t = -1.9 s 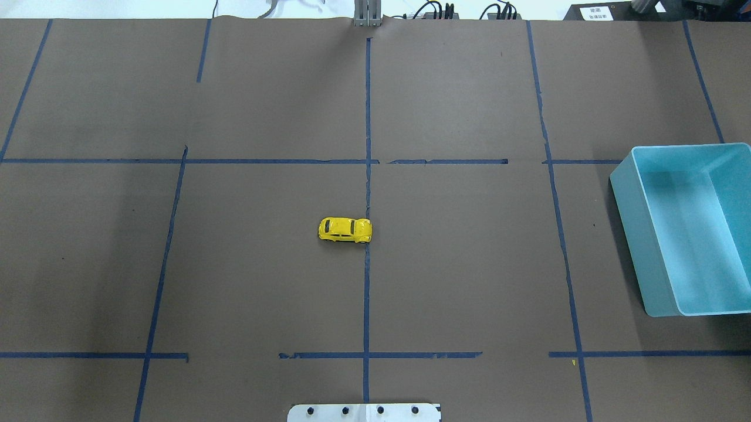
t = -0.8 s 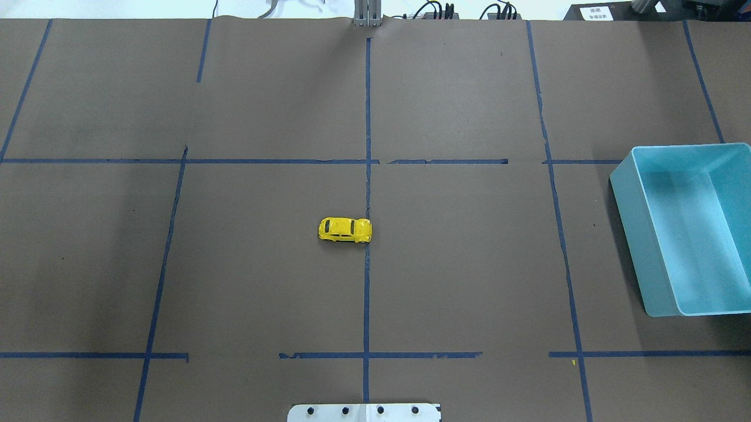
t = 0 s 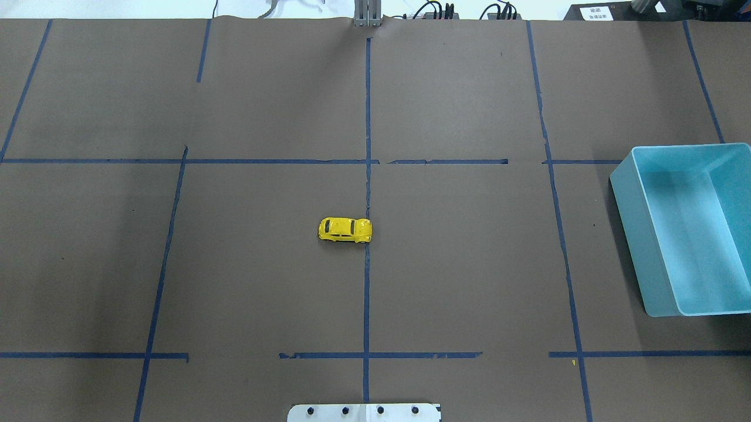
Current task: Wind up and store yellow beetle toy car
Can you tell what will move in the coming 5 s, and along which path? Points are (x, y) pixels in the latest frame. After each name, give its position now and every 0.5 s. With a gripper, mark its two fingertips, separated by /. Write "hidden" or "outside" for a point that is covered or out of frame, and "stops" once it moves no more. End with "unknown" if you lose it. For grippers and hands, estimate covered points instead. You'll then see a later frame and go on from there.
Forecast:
robot's left gripper: outside outside outside outside outside/(12, 111) (66, 91)/(98, 122) (199, 128)/(210, 169) (281, 165)/(282, 209) (320, 188)/(320, 231) (339, 199)/(341, 241) (342, 202)/(343, 244)

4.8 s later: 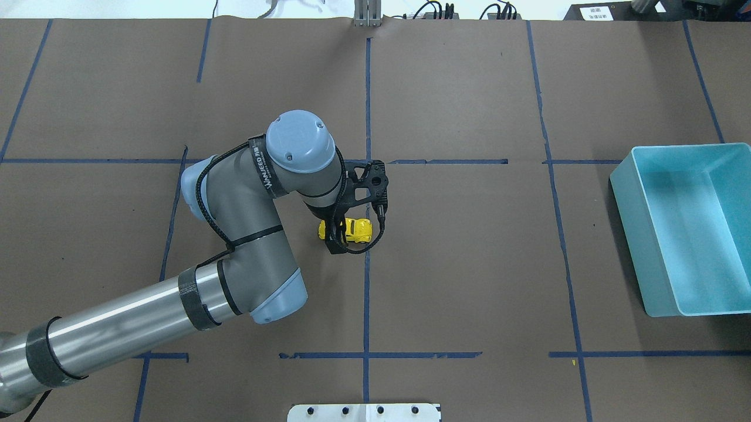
yellow beetle toy car: (345, 230) (345, 230) (345, 230) (346, 228) (348, 225) (352, 215) (354, 216) (349, 218) (341, 222) (329, 223) (308, 225)
robot's left gripper: (342, 202)/(343, 244) (343, 204)/(344, 245) (344, 209)/(345, 248) (347, 218)/(347, 241) (351, 214)/(351, 233) (357, 204)/(357, 223) (354, 206)/(354, 226) (350, 209)/(349, 229) (343, 212)/(342, 231) (333, 215)/(331, 234) (312, 215)/(310, 234)

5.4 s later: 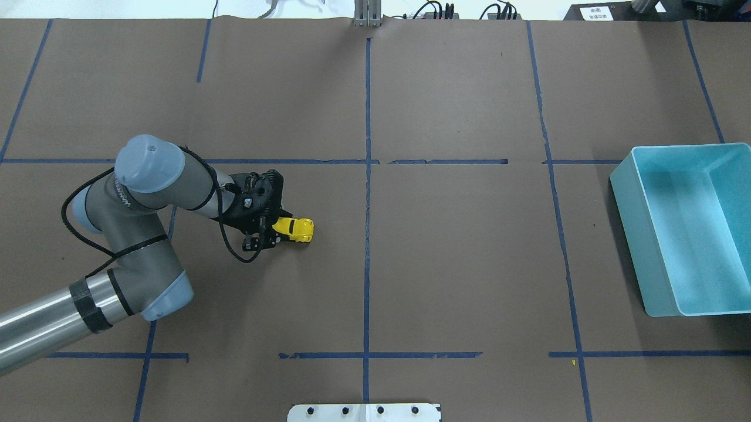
yellow beetle toy car: (287, 229) (259, 234) (380, 239) (519, 244) (601, 248) stops
robot's left gripper: (289, 218)/(286, 238) (243, 219)/(238, 245) (217, 202)/(210, 244) (205, 189)/(203, 230) (162, 162)/(174, 198) (94, 141)/(122, 169) outside/(49, 119) outside outside outside outside
robot's right gripper: outside outside outside outside outside outside (730, 176)/outside (674, 200)/(694, 169) (635, 235)/(642, 193) (618, 258)/(615, 210) (611, 267)/(605, 223)

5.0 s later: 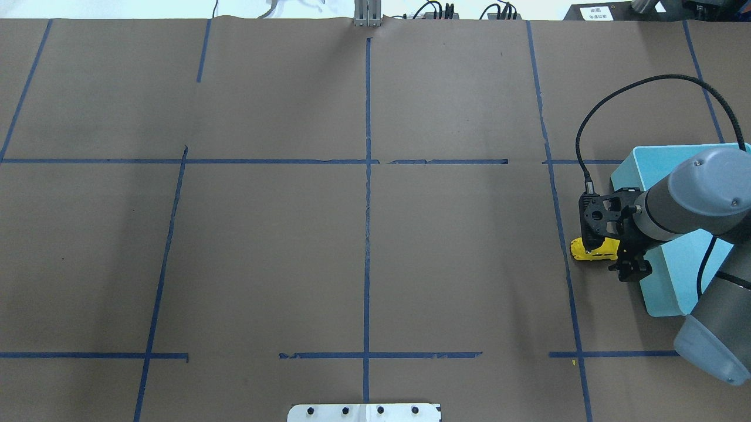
yellow beetle toy car: (598, 249) (598, 249) (598, 248) (597, 247) (617, 230) (664, 234) (714, 243) (710, 241) (701, 239) (690, 246) (689, 247)
robot's right gripper: (611, 267)/(605, 222) (608, 278)/(601, 235) (604, 279)/(596, 240) (593, 265)/(588, 244) (612, 244)/(609, 222) (690, 235)/(683, 212) (718, 254)/(710, 232) (709, 251)/(702, 230) (699, 250)/(692, 229) (703, 264)/(688, 222) (727, 248)/(717, 205)

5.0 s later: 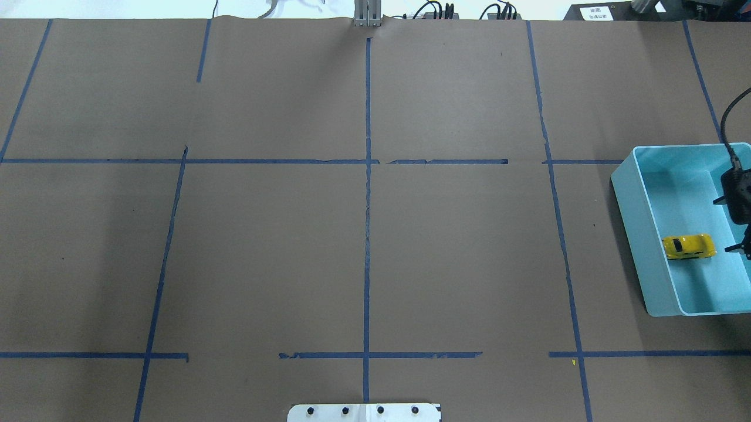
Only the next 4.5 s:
robot's right gripper: (725, 249)/(714, 206) outside outside outside outside stops

